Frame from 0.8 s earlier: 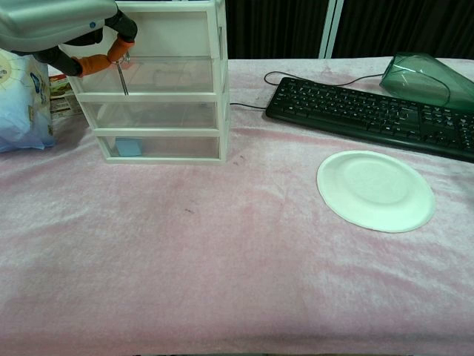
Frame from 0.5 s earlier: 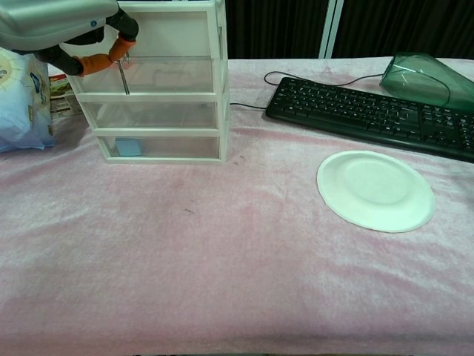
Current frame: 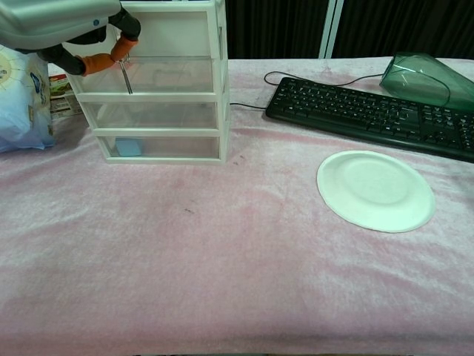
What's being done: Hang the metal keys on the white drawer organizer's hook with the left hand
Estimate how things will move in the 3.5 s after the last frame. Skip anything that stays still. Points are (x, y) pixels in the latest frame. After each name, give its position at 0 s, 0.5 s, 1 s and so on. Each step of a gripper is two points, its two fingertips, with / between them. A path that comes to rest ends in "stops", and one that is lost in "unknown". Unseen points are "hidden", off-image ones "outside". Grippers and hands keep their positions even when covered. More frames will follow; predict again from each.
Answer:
metal keys on a ring: (124, 66) (127, 68) (128, 70) (128, 69) (129, 71) stops
gripper with orange fingertips: (113, 60)/(115, 58) (117, 63)/(118, 61) (118, 65)/(120, 63) (118, 64)/(120, 62) (114, 72)/(117, 62) (109, 74)/(118, 53) (92, 59)/(109, 31) (32, 14)/(56, 0)

